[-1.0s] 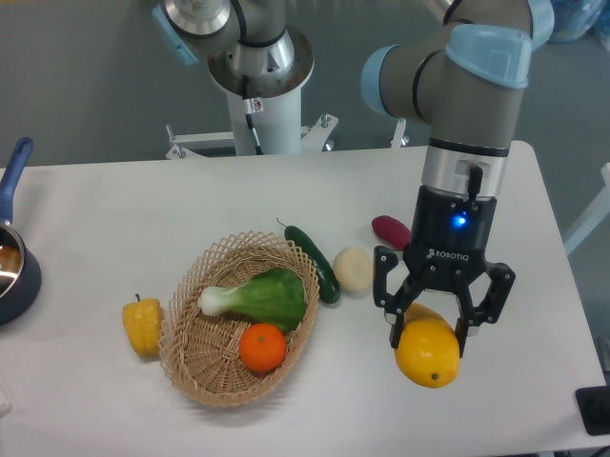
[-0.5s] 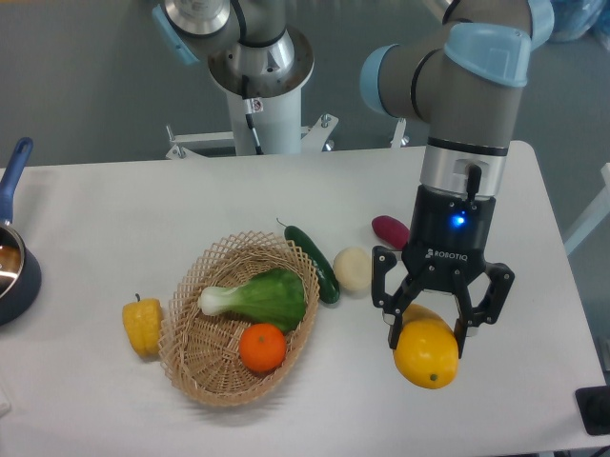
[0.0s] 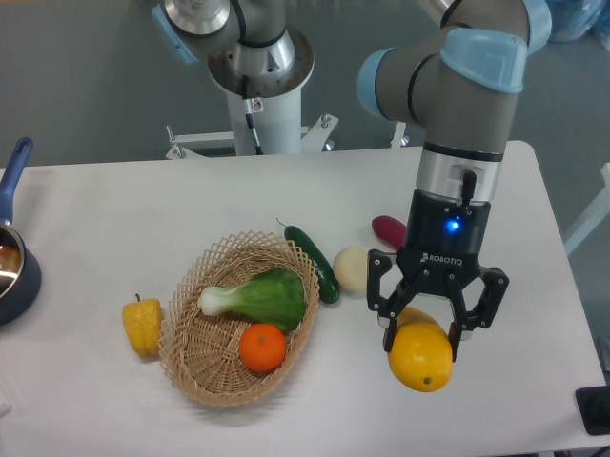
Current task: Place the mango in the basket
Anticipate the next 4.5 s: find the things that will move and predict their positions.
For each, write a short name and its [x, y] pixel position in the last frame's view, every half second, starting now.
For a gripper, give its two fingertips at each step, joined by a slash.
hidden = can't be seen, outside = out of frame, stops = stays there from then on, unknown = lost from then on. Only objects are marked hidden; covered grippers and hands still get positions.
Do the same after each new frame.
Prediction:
yellow mango: [419, 350] [395, 363] [303, 354] [242, 302] [238, 265] [241, 264] [245, 267] [242, 267] [239, 267] [237, 268]
gripper: [443, 353]/[408, 349] [422, 368]/[389, 363] [331, 376]/[304, 368] [267, 307]/[247, 296] [265, 270]/[247, 260] [269, 267]/[252, 257] [262, 282]/[249, 268] [266, 286]/[237, 254] [273, 294]/[240, 261] [418, 314]/[362, 288]

